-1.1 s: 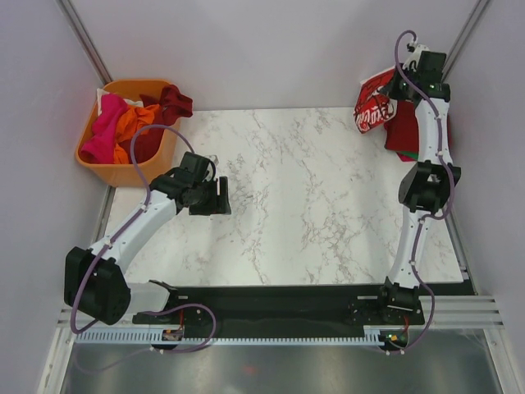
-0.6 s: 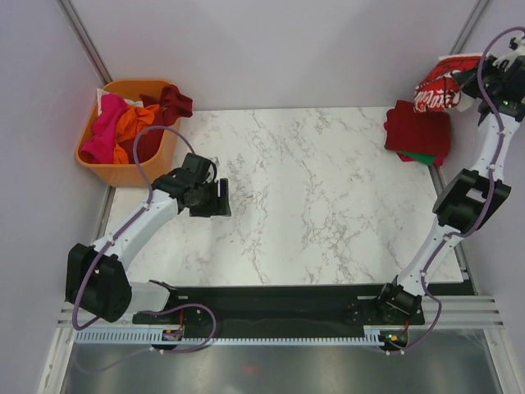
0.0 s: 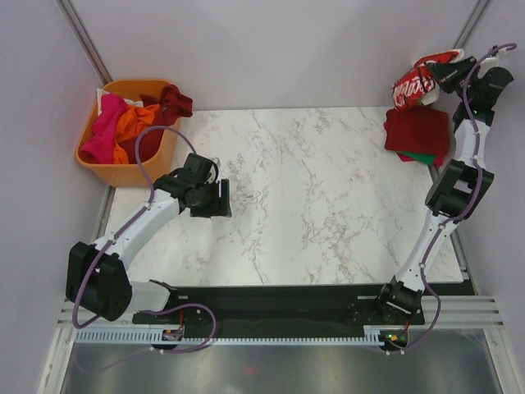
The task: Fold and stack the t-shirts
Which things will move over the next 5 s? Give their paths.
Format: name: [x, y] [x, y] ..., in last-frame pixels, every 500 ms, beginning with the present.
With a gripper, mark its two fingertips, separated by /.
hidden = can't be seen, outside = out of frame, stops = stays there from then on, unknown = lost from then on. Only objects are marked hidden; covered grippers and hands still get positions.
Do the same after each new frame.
red and white Coca-Cola t-shirt: [423, 80] [417, 119] [415, 112] [417, 83] [410, 131] [412, 130] [412, 125] [410, 126] stops
robot's right gripper: [429, 66]/[429, 66] [431, 103]/[431, 103] [423, 121]/[423, 121] [429, 67]/[429, 67] [416, 153]/[416, 153] [422, 145]/[422, 145] [424, 134]/[424, 140] [465, 81]/[486, 99] [449, 33]/[475, 45] [403, 95]/[424, 103] [404, 110]/[420, 114]

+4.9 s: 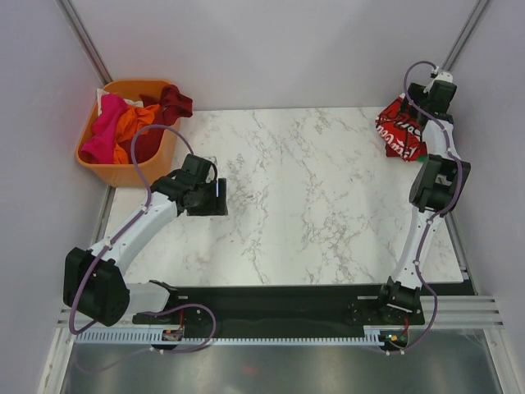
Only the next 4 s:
red and white Coca-Cola t-shirt: [408, 127] [408, 129] [419, 129] stops
robot's left gripper: [207, 213]/[227, 212] [207, 213]/[227, 212] [207, 214]/[227, 213] [209, 214]/[228, 214] [209, 215]/[229, 215] [209, 213]/[229, 214] [194, 198]/[216, 198] [184, 196]/[206, 195] [183, 196]/[206, 195]
robot's right gripper: [403, 105]/[424, 111] [414, 110]/[418, 111] [448, 106]/[451, 108] [435, 109]/[453, 122] [462, 83]/[484, 101] [460, 100]/[487, 124] [424, 152]/[453, 172] [414, 156]/[442, 175] [411, 157]/[439, 175]

